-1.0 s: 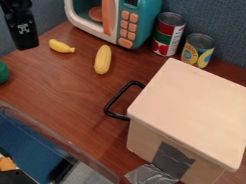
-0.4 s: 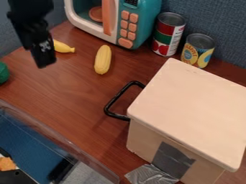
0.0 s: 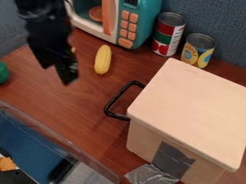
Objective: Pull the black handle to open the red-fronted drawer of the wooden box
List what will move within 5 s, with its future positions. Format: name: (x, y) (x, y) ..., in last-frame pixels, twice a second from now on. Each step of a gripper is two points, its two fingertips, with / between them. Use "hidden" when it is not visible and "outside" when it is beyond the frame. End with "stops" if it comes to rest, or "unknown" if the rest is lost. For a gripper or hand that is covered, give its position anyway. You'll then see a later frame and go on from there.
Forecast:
red-fronted wooden drawer with black handle: (178, 121) (178, 121) (178, 121) (178, 121) (178, 121) (160, 113) (148, 108) (133, 103) (122, 99) stops
blue cloth: hidden hidden hidden hidden hidden (158, 108) (150, 104) (135, 99) (124, 95) (122, 95) (122, 95)
black robot gripper: (70, 82)/(47, 66) (101, 94)/(78, 81) (124, 101)/(101, 88) (127, 104)/(111, 95) (123, 102)/(116, 99) (104, 93)/(98, 91) (92, 89)/(86, 86) (78, 83)/(72, 81) (67, 80)/(61, 78) (65, 82)/(58, 79) (67, 86)/(55, 78)

